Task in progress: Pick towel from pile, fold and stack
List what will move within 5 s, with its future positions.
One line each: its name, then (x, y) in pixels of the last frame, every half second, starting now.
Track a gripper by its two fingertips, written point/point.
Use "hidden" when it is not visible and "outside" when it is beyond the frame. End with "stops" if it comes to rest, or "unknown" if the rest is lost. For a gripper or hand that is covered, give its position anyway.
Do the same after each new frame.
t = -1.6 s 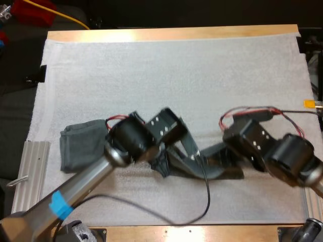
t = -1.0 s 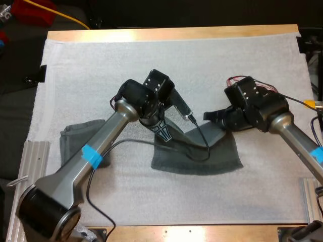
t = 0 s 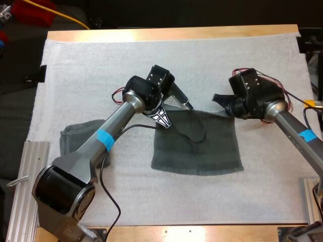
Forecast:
robot's left gripper: (160, 102)/(160, 102) (132, 86)/(151, 100) (122, 93)/(146, 103) (111, 107)/(139, 113) (109, 139)/(137, 145) (118, 181)/(140, 190) (127, 174)/(147, 185) (128, 172)/(148, 184) (131, 174)/(149, 186) (132, 172)/(150, 184) (143, 167)/(162, 174)
robot's right gripper: (232, 105)/(239, 106) (229, 108)/(252, 105) (240, 107)/(265, 101) (253, 118)/(280, 112) (268, 146)/(296, 140) (265, 165)/(291, 160) (255, 173)/(279, 173) (240, 161)/(262, 164) (229, 160)/(248, 166) (232, 162)/(242, 165) (236, 163)/(237, 164)

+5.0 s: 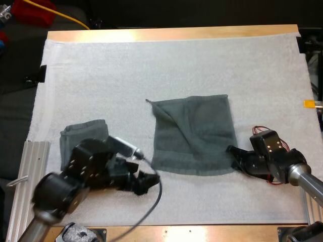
dark gray towel: (195, 135) (195, 135) (195, 135) (195, 135) (195, 135) (192, 136) (187, 137) (182, 149) (181, 145) (181, 139) (181, 134)
robot's left gripper: (143, 167)/(162, 174) (154, 157)/(174, 159) (151, 155)/(168, 153) (155, 157)/(172, 154) (162, 161)/(176, 156) (165, 159)/(170, 158) (156, 165)/(158, 165) (151, 182)/(153, 183) (153, 166)/(154, 167) (151, 135)/(153, 135) (146, 130)/(147, 130)
robot's right gripper: (236, 163)/(237, 164) (236, 164)/(236, 164) (236, 164)/(236, 164) (236, 164)/(236, 164) (236, 164)/(236, 164) (235, 164)/(236, 164) (230, 162)/(230, 162) (228, 170)/(229, 170) (224, 153)/(224, 153) (227, 127)/(228, 127) (223, 123)/(224, 123)

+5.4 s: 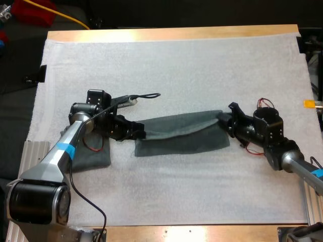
robot's left gripper: (142, 130)/(150, 127) (147, 118)/(160, 113) (140, 116)/(154, 115) (129, 122)/(145, 125) (119, 143)/(136, 150) (120, 144)/(136, 151) (121, 142)/(137, 150) (121, 142)/(137, 150) (121, 143)/(137, 150) stops
robot's right gripper: (221, 114)/(224, 118) (217, 98)/(224, 105) (218, 109)/(230, 111) (228, 133)/(243, 130) (237, 146)/(252, 143) (243, 138)/(261, 135) (239, 120)/(257, 118) (235, 123)/(250, 123) (226, 129)/(239, 129) (213, 133)/(225, 133) (208, 132)/(220, 133)

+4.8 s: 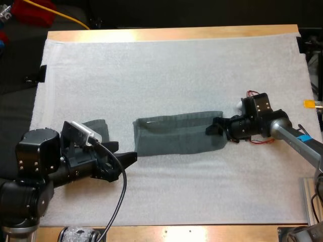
dark gray towel: (180, 134) (179, 134) (183, 134) (215, 135) (231, 136) (221, 138) (218, 138) stops
robot's right gripper: (208, 132)/(220, 133) (214, 133)/(218, 133) (222, 132)/(222, 132) (261, 128)/(262, 128) (262, 123)/(262, 122) (230, 135)/(231, 134) (216, 139)/(217, 139) (194, 138)/(210, 133) (183, 146)/(203, 138) (180, 146)/(200, 137) (191, 126)/(214, 114)

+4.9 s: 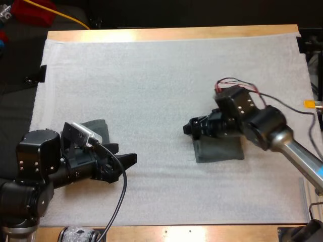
robot's left gripper: (121, 146)/(137, 152) (121, 146)/(137, 152) (121, 146)/(137, 153) (133, 141)/(146, 146) (157, 126)/(172, 127) (177, 130)/(192, 127) (179, 138)/(194, 132) (186, 146)/(201, 138) (200, 147)/(214, 136) (204, 147)/(219, 135) (214, 149)/(229, 137)
robot's right gripper: (186, 130)/(209, 118) (214, 134)/(240, 120) (229, 141)/(257, 124) (222, 147)/(247, 128) (221, 145)/(245, 126) (221, 145)/(245, 126) (221, 145)/(245, 126) (221, 145)/(246, 126) (225, 139)/(252, 122) stops

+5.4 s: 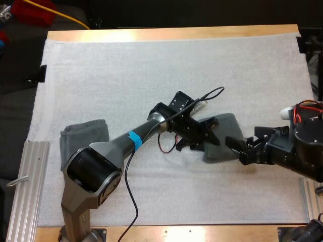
dark gray towel: (220, 138) (210, 134) (199, 131) (189, 127) (140, 124) (108, 123) (93, 132) (87, 139) (85, 142) stops
robot's left gripper: (220, 148)/(230, 140) (225, 144)/(226, 143) (222, 139)/(223, 139) (198, 128)/(199, 128) (149, 121)/(150, 121) (115, 117)/(116, 117) (95, 131)/(96, 131) (80, 134)/(81, 134) (72, 143)/(74, 143) (66, 141)/(82, 138) (69, 126)/(91, 120)

